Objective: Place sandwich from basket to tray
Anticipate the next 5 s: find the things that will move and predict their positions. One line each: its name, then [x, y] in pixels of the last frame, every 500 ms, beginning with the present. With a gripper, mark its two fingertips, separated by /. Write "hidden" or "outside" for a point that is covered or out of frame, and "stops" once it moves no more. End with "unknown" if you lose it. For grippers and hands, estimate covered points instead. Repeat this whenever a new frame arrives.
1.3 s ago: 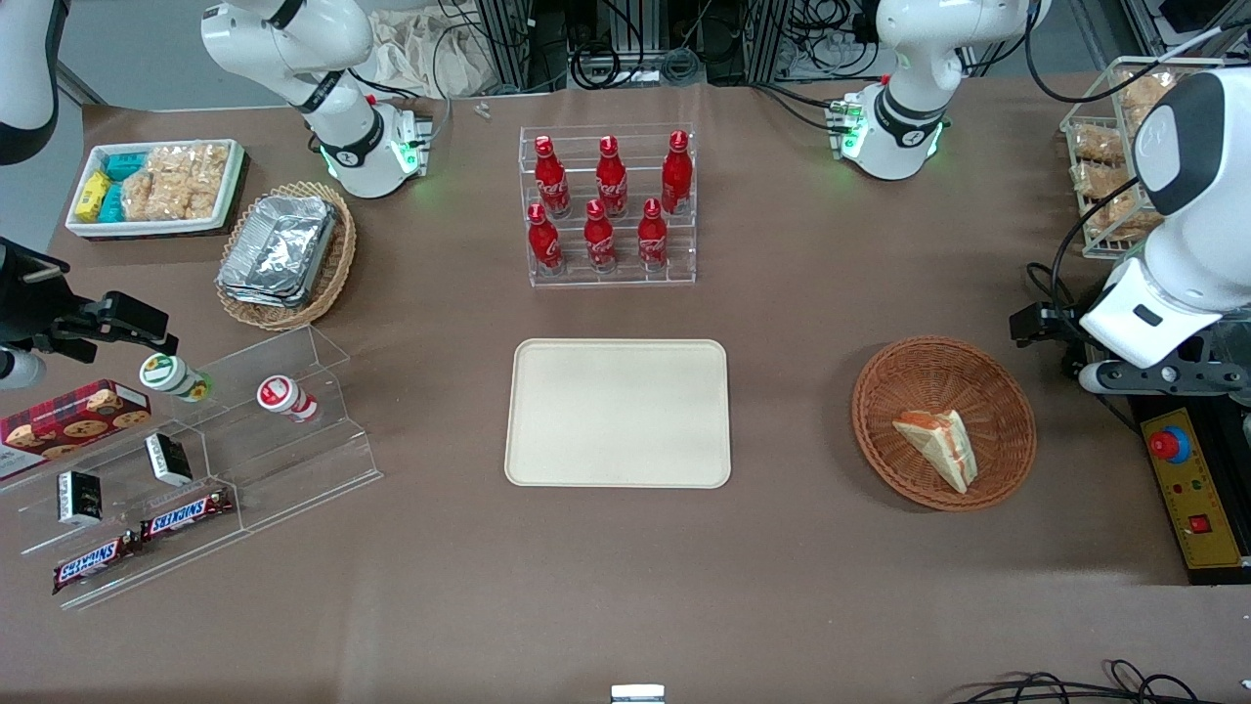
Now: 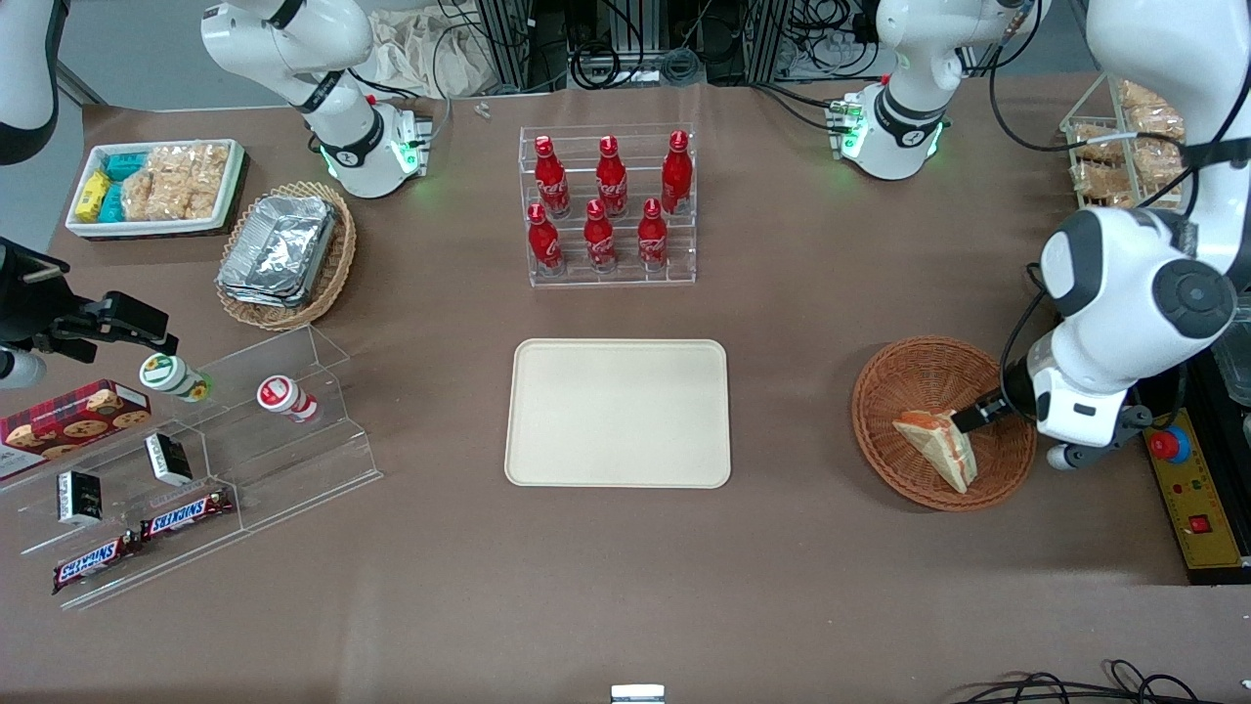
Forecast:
triangular sandwich: [940, 444] [940, 444] [940, 444] [942, 442] [953, 430] [963, 417] [895, 412] [803, 409] [711, 405] [692, 408] [692, 409]
right gripper: [962, 426]/[973, 409] [940, 444]/[955, 423] [934, 447]/[951, 425] [931, 449]/[950, 426] [943, 435]/[961, 413] [955, 420]/[973, 400] [885, 415]/[906, 401] [791, 413]/[815, 405] [697, 411]/[724, 410] [676, 413]/[708, 413] [727, 409]/[763, 409]

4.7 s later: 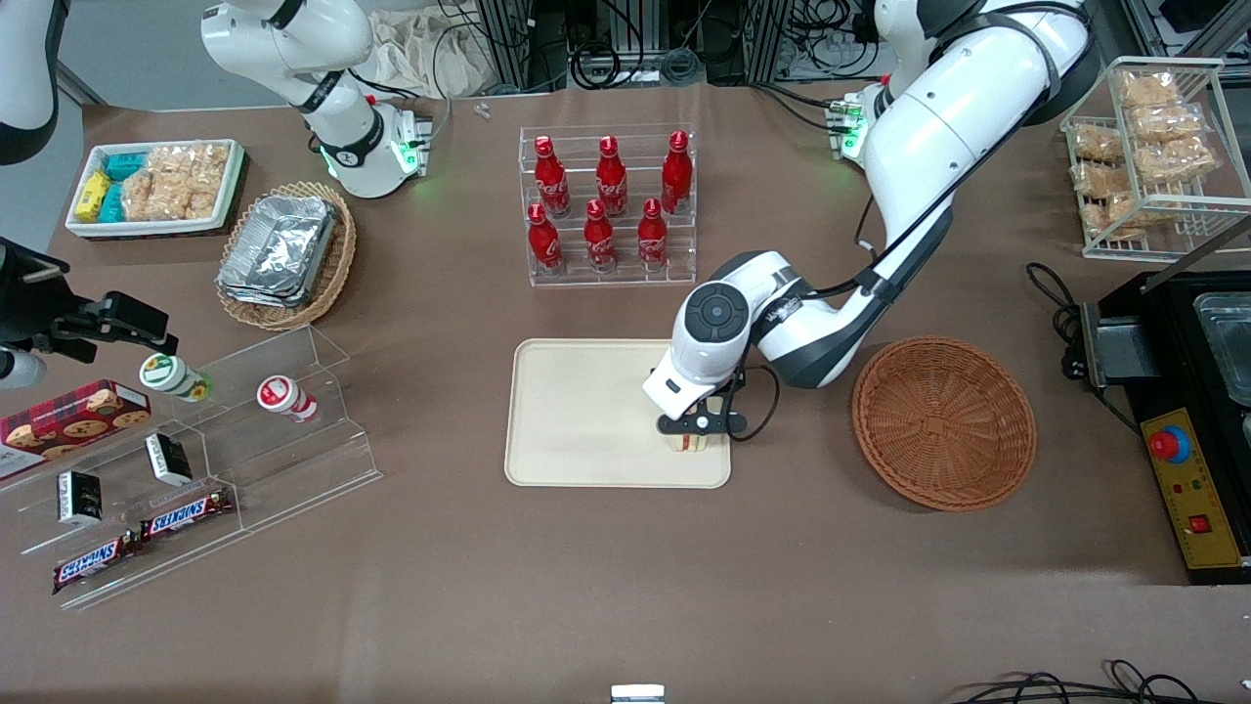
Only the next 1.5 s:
right gripper: [674, 415]/[710, 415] [753, 407]/[790, 407] [832, 399]/[870, 399] [907, 380]/[947, 380]

